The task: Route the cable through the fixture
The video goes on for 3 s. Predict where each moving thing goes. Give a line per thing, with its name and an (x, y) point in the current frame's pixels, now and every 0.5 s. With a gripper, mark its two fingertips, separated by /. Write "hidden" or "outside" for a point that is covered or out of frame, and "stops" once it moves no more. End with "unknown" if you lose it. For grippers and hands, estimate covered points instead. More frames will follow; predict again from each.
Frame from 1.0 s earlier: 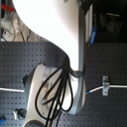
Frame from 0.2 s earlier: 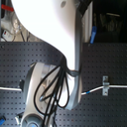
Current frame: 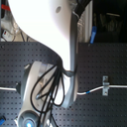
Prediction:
white cable: (63, 87) (63, 85) (63, 83) (63, 83) (63, 81) (63, 83) (63, 86)
robot's right gripper: (46, 59)/(46, 57) (40, 57)/(40, 56) (38, 57)/(38, 55) (38, 57)/(39, 55) (36, 57)/(36, 55) (32, 57)/(32, 56) (29, 57)/(29, 56)

